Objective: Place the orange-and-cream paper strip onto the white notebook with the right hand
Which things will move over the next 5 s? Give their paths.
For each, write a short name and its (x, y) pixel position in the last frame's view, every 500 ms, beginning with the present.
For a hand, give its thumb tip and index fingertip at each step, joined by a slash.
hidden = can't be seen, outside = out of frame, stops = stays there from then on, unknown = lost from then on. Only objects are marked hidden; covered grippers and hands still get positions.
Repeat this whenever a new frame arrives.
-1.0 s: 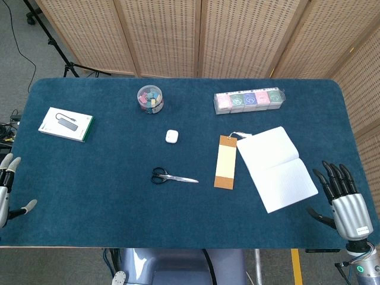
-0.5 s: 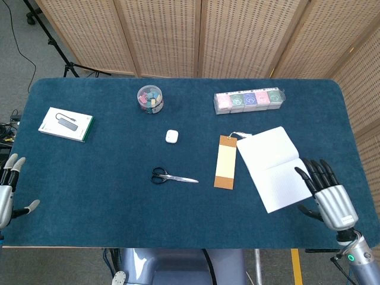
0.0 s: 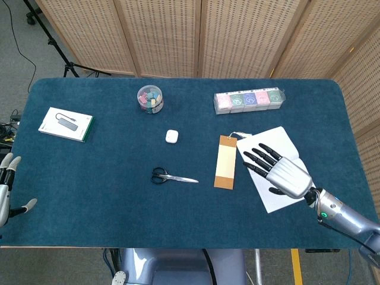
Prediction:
orange-and-cream paper bookmark: (226, 162) (226, 162) (226, 162) (226, 162) (226, 162) (228, 163) (228, 163) (232, 144) (260, 121) (306, 140) (294, 160)
left robot hand: (36, 200)/(20, 157) (41, 198)/(27, 156) (43, 197)/(31, 156) (43, 197)/(31, 156) (43, 197)/(32, 156) (44, 198)/(33, 157) (45, 198)/(35, 157) (46, 199)/(36, 158) stops
right robot hand: (270, 189)/(244, 163) (248, 172)/(230, 166) (235, 168)/(219, 164) (228, 165)/(213, 162) (226, 163)/(214, 161) (227, 164)/(215, 162) (227, 164)/(214, 160) (232, 148)/(220, 143) (260, 127)/(248, 118) (305, 149)/(294, 132) (292, 167)/(284, 149)

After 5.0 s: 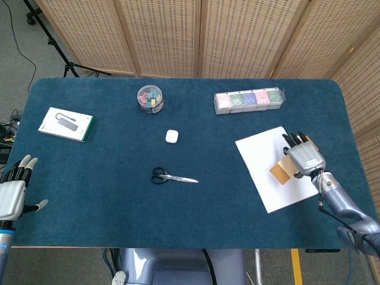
orange-and-cream paper bookmark: (294, 160) (296, 167) (291, 170) (285, 171) (283, 172) (284, 173) (283, 173) (278, 173) stops
left robot hand: (47, 201)/(37, 159) (47, 202)/(37, 160) (46, 202)/(36, 159) (46, 202)/(35, 159) (45, 202)/(34, 159) (44, 202)/(33, 159) (44, 202)/(33, 159) (44, 202)/(32, 159) (44, 203)/(32, 160) (42, 205)/(30, 162) (37, 212)/(23, 169)
right robot hand: (292, 167)/(284, 149) (293, 173)/(288, 154) (286, 178)/(283, 156) (281, 179)/(275, 157) (279, 180)/(273, 158) (279, 180)/(274, 158) (276, 181)/(273, 158) (274, 182)/(270, 158) (275, 184)/(272, 155) (277, 184)/(275, 149) (283, 179)/(284, 142)

